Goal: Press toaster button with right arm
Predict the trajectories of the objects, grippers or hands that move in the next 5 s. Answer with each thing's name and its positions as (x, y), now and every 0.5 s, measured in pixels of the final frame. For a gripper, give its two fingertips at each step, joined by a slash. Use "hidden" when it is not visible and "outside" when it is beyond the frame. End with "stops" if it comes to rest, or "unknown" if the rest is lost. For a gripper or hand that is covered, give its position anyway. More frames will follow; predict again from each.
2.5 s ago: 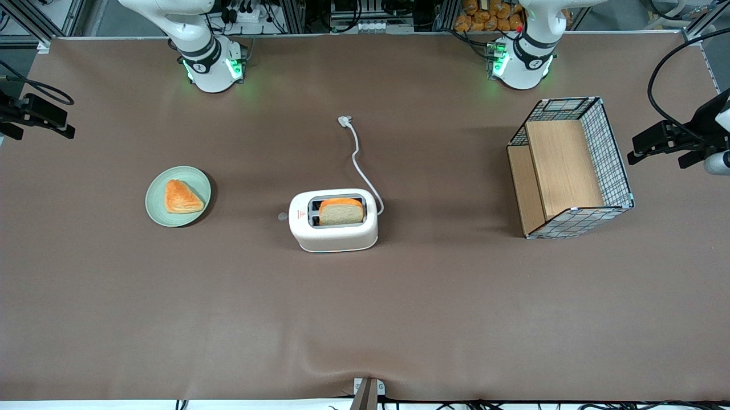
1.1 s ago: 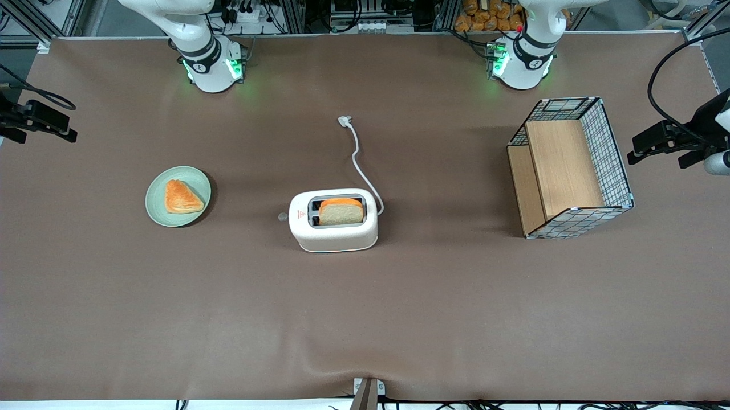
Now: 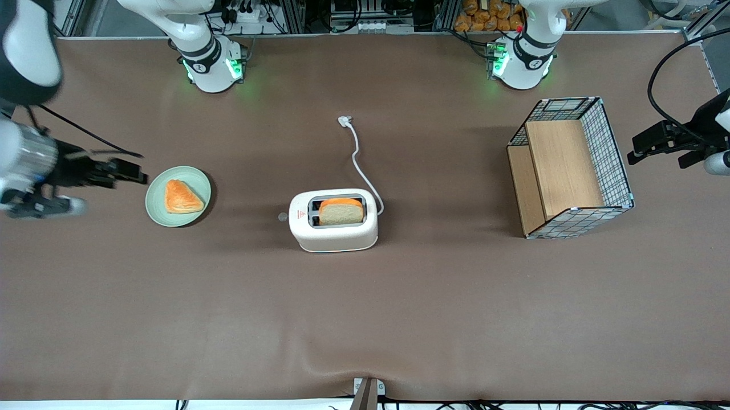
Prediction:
gripper: (118, 185)/(148, 181) (203, 203)/(206, 202) (244, 211)/(244, 211) (263, 211)/(263, 211) (275, 214)/(275, 214) (280, 217)/(280, 217) (281, 218)/(281, 218) (283, 221)/(283, 221) (284, 225)/(284, 225) stops

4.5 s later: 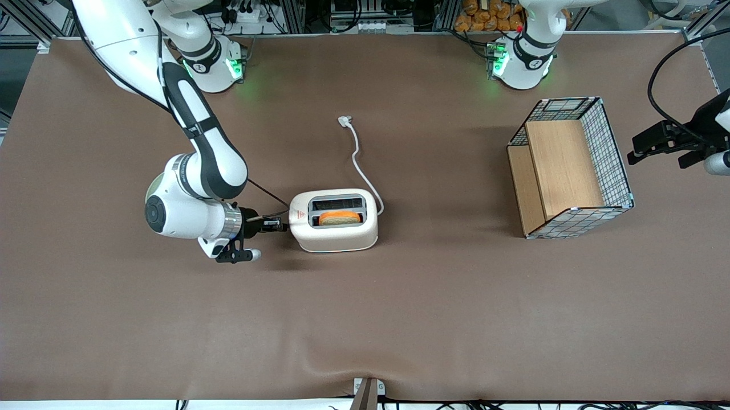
gripper: (285, 228)/(286, 227) (285, 228)/(286, 228) (285, 228)/(286, 228) (285, 228)/(285, 228) (276, 232)/(276, 232) (252, 241)/(266, 239) (192, 255)/(220, 248) (142, 251)/(177, 241) (81, 192)/(126, 188) (51, 147)/(98, 148) (47, 148)/(93, 150)

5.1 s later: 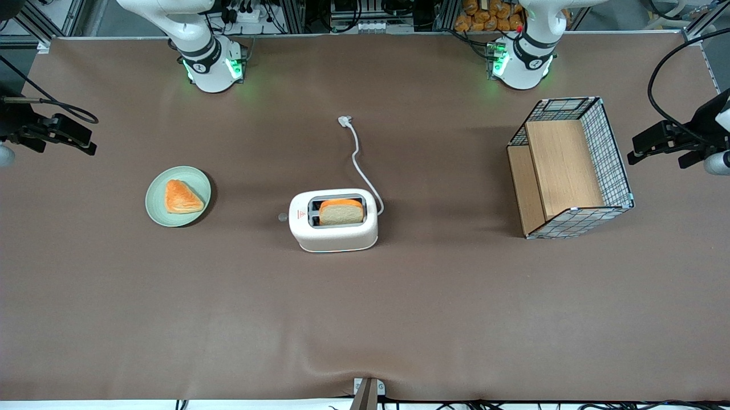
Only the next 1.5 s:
gripper: (46, 149)/(93, 151) (41, 152)/(89, 153) (20, 150)/(68, 153) (18, 151)/(66, 153)

